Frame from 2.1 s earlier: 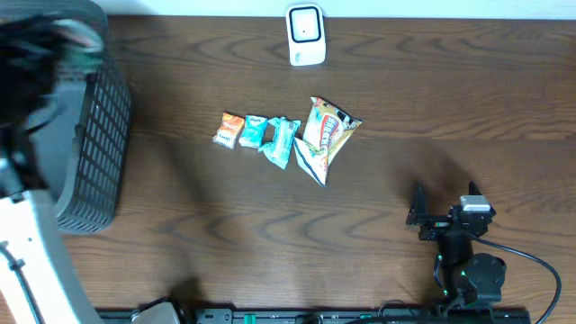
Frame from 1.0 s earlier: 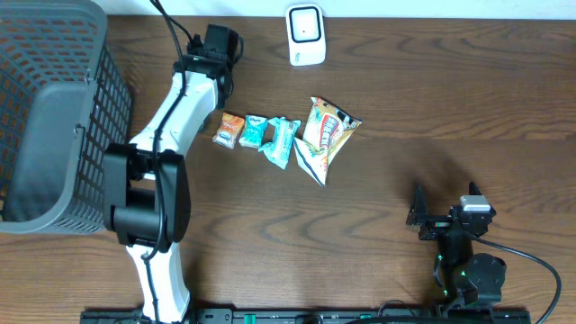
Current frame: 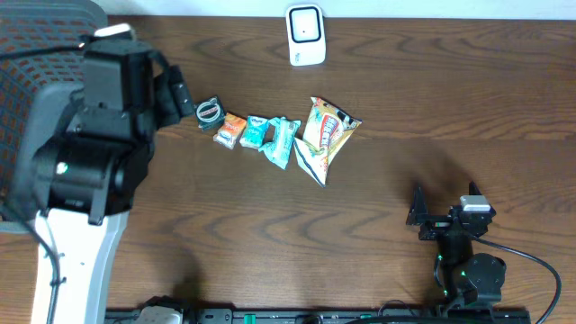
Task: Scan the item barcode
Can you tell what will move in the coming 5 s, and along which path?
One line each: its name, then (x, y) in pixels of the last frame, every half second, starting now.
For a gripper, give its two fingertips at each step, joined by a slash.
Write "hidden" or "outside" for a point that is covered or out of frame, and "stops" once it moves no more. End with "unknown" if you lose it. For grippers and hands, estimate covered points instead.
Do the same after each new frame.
yellow and white snack bag: (325, 140) (325, 140) (325, 140) (325, 140) (325, 140) (325, 140) (325, 140) (326, 142) (329, 149) (340, 158) (350, 168)
robot's left gripper: (110, 94)/(170, 78) (60, 173)/(103, 129) stops
robot's right gripper: (418, 183)/(467, 183) (421, 184)/(473, 182) (374, 218)/(412, 180) (431, 230)/(494, 185) (385, 148)/(426, 85) (308, 121)/(345, 85) (292, 140)/(322, 105) (297, 118)/(321, 113) (326, 152)/(327, 152) (350, 144)/(351, 144) (354, 182)/(354, 182)

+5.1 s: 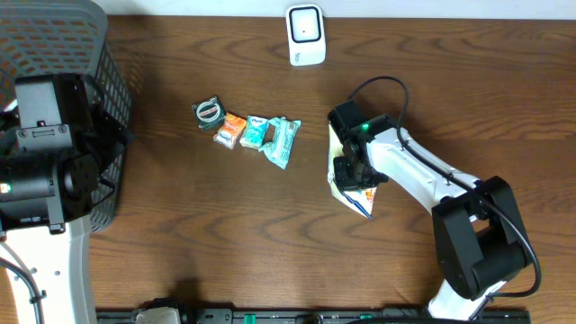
yellow and white snack bag: (352, 170) (354, 183) (355, 193) (353, 193) (345, 189) (341, 188) (342, 187) (341, 176) stops
robot's right gripper: (355, 186)/(355, 186) (354, 175)/(354, 175) (345, 226)/(345, 226) (367, 173)/(367, 173) (339, 169)/(339, 169) (361, 160)/(361, 160) (337, 216)/(337, 216) (353, 168)/(353, 168) (353, 158)/(353, 158) (338, 193)/(338, 193) (349, 171)/(350, 172)

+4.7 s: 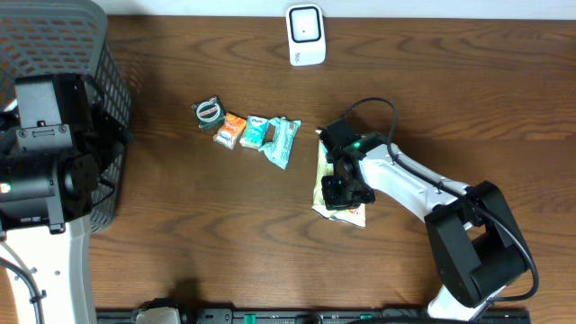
yellow and white snack bag: (341, 178) (345, 170) (345, 171) (346, 172) (347, 173) (348, 173) (349, 153) (350, 151) (350, 148) (352, 148) (358, 137)
robot's right gripper: (338, 206)/(338, 206) (355, 150)/(357, 150) (345, 162)/(348, 163) (341, 135)/(350, 136) (353, 154)/(362, 154) (349, 203)/(359, 201) (362, 147)/(373, 147) (339, 133)/(366, 132) (316, 138)/(349, 131) (338, 153)/(366, 149) (362, 144)/(362, 144)

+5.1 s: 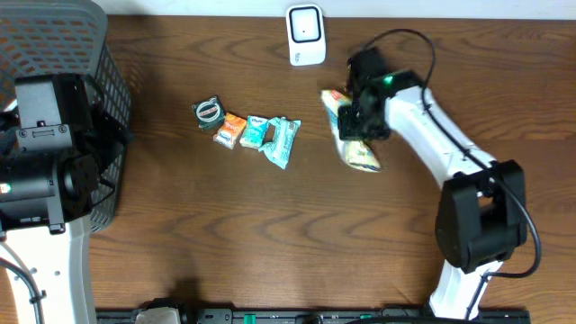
yellow and white snack bag: (352, 131) (364, 143) (377, 155) (374, 160) (361, 158) (351, 157) (352, 158) (353, 158) stops
robot's right gripper: (349, 135)/(349, 135) (338, 160)/(338, 160) (407, 145)/(424, 152) (366, 158)/(404, 158) (337, 150)/(355, 154) (355, 149)/(355, 149) (363, 194)/(363, 194) (357, 139)/(359, 138) (363, 143)/(379, 143) (361, 166)/(378, 165) (356, 178)/(382, 177)

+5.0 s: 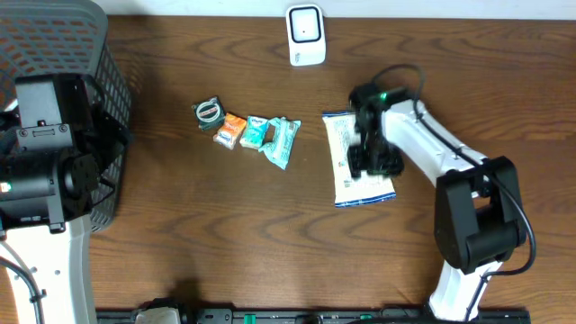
yellow and white snack bag: (357, 158) (355, 157) (350, 154) (345, 151) (340, 114) (335, 85) (334, 86) (336, 90) (353, 105) (367, 115) (369, 133)
robot's right gripper: (356, 178)/(382, 177) (366, 129)/(407, 133) (344, 146)/(367, 152) (347, 144)/(347, 144) (341, 80)/(341, 80) (339, 80)/(339, 80) (336, 81)/(336, 81) (333, 82)/(333, 82) (370, 93)/(370, 93) (395, 118)/(395, 118) (325, 142)/(348, 130)

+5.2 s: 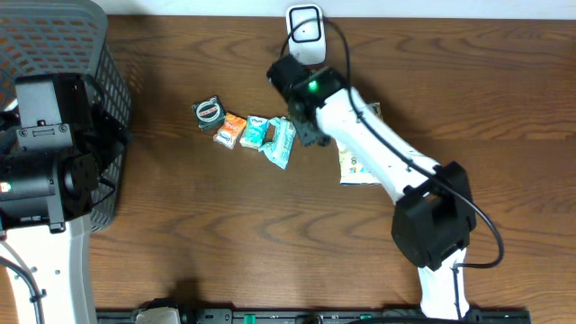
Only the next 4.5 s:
yellow and white snack bag: (362, 145) (362, 145) (363, 141) (347, 99) (327, 97) (306, 96) (317, 111) (320, 114) (317, 112) (311, 20)
robot's right gripper: (314, 129)/(341, 117) (356, 130)/(388, 127) (363, 139)/(369, 139) (350, 89)/(350, 89) (311, 3)/(311, 3) (299, 68)/(323, 60) (317, 123)/(347, 111) (303, 114)/(336, 98) (317, 113)/(317, 113) (302, 3)/(302, 3)

